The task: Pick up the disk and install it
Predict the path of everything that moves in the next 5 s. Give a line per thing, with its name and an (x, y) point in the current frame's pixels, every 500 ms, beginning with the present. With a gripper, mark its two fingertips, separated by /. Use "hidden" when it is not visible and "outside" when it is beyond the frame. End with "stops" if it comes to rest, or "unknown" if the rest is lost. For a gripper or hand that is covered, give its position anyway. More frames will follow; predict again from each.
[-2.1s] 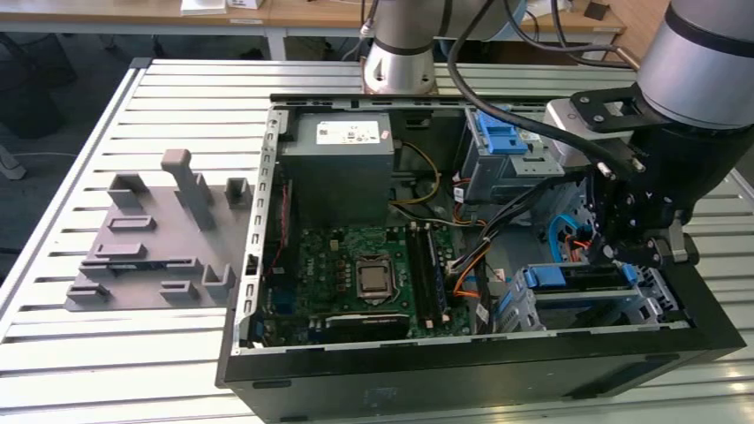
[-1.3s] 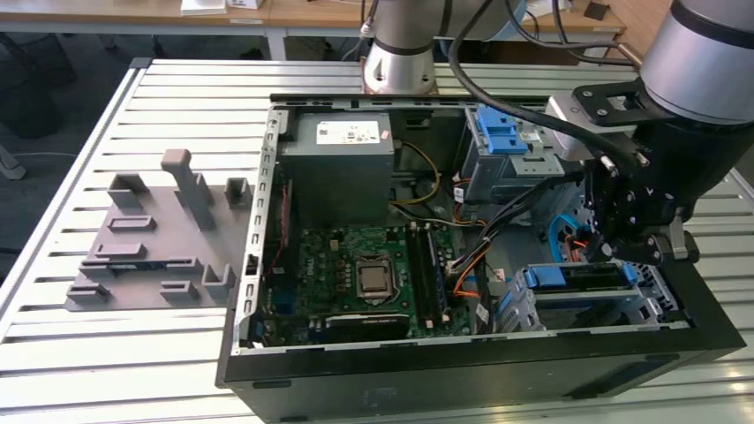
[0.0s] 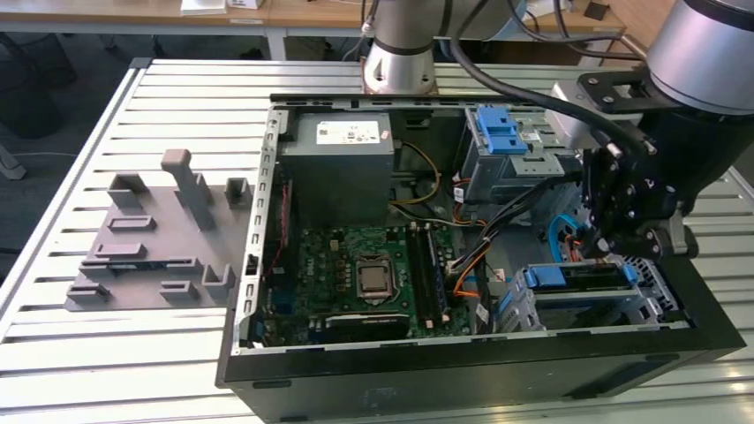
gripper: (593, 252)/(593, 253) (592, 249)/(593, 250) (590, 245)/(591, 246) (590, 242)/(590, 242) (589, 238)/(589, 238) (587, 234)/(587, 234) (584, 231)/(584, 231) (584, 227)/(584, 227) (586, 224)/(586, 225) (584, 220)/(585, 223) (580, 215)/(587, 226)

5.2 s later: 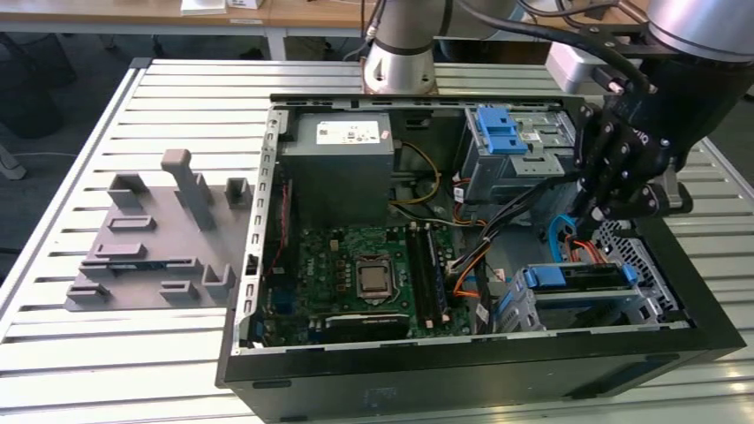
gripper: (580, 216)/(586, 227) (579, 217)/(585, 229) (575, 217)/(585, 234) (574, 220)/(583, 237) (573, 223)/(580, 237) (573, 226)/(576, 232) (573, 228)/(575, 234) (575, 234)/(578, 240) (577, 240)/(580, 245) (579, 245)/(581, 251) (580, 249)/(583, 255)

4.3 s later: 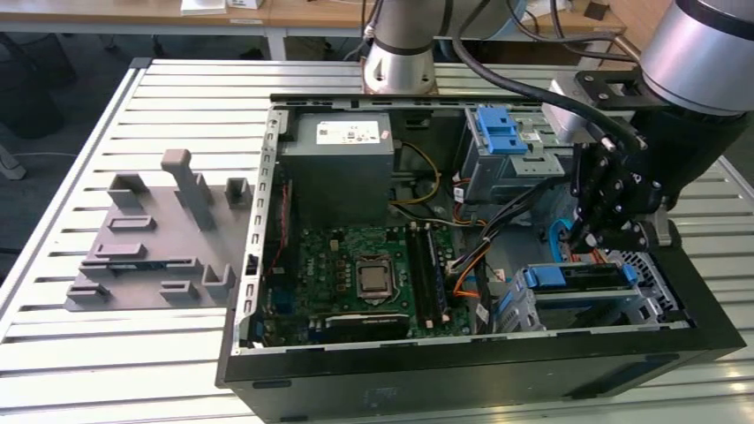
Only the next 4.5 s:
gripper: (578, 243)/(581, 248) (580, 247)/(583, 253) (580, 251)/(583, 257) (580, 254)/(583, 260) (580, 257)/(583, 263) stops

